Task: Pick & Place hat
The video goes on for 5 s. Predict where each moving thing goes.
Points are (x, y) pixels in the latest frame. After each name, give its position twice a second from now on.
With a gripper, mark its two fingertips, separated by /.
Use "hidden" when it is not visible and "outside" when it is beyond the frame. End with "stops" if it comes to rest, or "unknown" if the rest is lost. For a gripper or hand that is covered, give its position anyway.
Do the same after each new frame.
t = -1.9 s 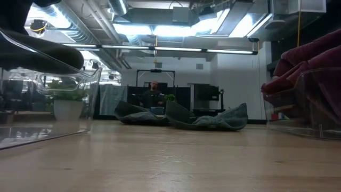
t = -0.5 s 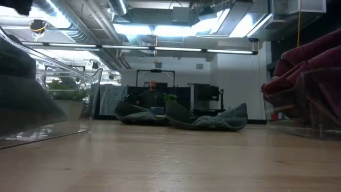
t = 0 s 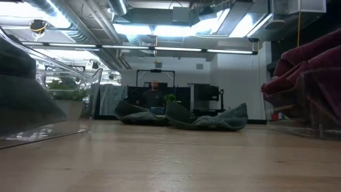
dark green baseball cap: (22, 92) (22, 92) (25, 92) (58, 88) (67, 90) (67, 90) (67, 90) (67, 90) (67, 90) (63, 89) (58, 89)
clear plastic bin: (44, 100) (44, 100) (45, 99) (64, 91) (69, 92) (69, 92) (69, 92) (69, 92) (69, 92) (67, 91) (65, 90)
robot's left gripper: outside outside outside outside outside (132, 16)/(134, 11) (155, 54)/(156, 52) (153, 77)/(153, 77) (144, 95)/(142, 95) (141, 107)/(137, 107) (143, 105)/(139, 106)

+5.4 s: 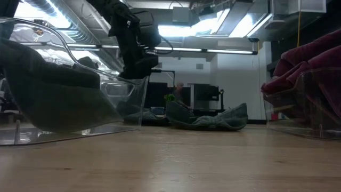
dark green baseball cap: (143, 115) (143, 115) (146, 116) (152, 112) (159, 108) (161, 92) (161, 59) (154, 28) (127, 18) (88, 12) (98, 13)
dark green baseball cap: (207, 118) (207, 118) (207, 118) (210, 118) (214, 117) stops
robot's left gripper: (142, 99)/(148, 97) (136, 108)/(140, 106) (134, 122)/(139, 122) (137, 125)/(140, 125) (152, 111)/(152, 110) (165, 73)/(165, 72) (163, 32)/(163, 30) outside outside outside outside

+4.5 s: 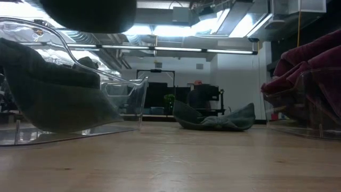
dark green baseball cap: (88, 12) (98, 13) (87, 27) (88, 32) (87, 39) (74, 60) (72, 61) (72, 63) (70, 66) (63, 71) (59, 78)
robot's left gripper: outside outside outside outside outside outside outside (87, 1)/outside outside (70, 27)/(71, 7) (54, 55)/(52, 40)

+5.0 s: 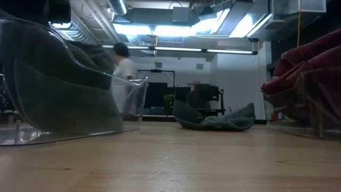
dark green baseball cap: (214, 118) (214, 118) (214, 118) (214, 118) (214, 118) (214, 118) (214, 118) (213, 118) (207, 117) (196, 117) (180, 117)
robot's left gripper: (54, 55)/(52, 40) (62, 44)/(56, 33) (78, 37)/(75, 26) (123, 29)/(121, 19) (166, 30)/(166, 26) (182, 61)/(183, 59) (193, 86)/(193, 85) (191, 106)/(190, 107) (184, 120)/(184, 122) (172, 128)/(172, 128) (158, 126)/(158, 126)

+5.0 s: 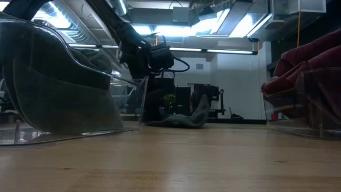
dark green baseball cap: (58, 79) (58, 79) (58, 79) (52, 81) (46, 84) (40, 86) stops
dark green baseball cap: (180, 117) (175, 116) (175, 116) (175, 116) (175, 116) (175, 116) (175, 116) (175, 116) (175, 116) (178, 115) (194, 99)
clear plastic bin: (63, 90) (63, 90) (63, 90) (60, 90) (57, 90) (54, 91) stops
robot's left gripper: (158, 126)/(158, 126) (162, 113)/(164, 114) (176, 89)/(175, 89) (181, 107)/(179, 108) (150, 103)/(148, 100) (170, 76)/(171, 74) (181, 103)/(177, 105) (181, 115)/(174, 117) (177, 128)/(171, 131) (182, 125)/(182, 125) (207, 77)/(207, 77)

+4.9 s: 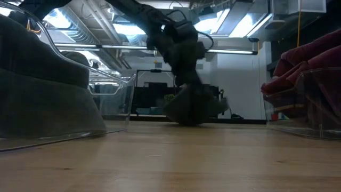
dark green baseball cap: (193, 106) (200, 70) (195, 36) (181, 16) hidden hidden hidden (63, 26) (65, 29) (59, 37) (54, 49)
robot's left gripper: (203, 89)/(203, 89) (213, 37)/(213, 37) outside outside outside outside outside outside outside outside outside

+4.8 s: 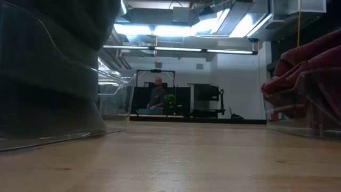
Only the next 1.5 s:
dark green baseball cap: (54, 45) (53, 55) (52, 64) (51, 74)
robot's left gripper: outside outside (81, 2)/(81, 2) (72, 24)/(73, 24)

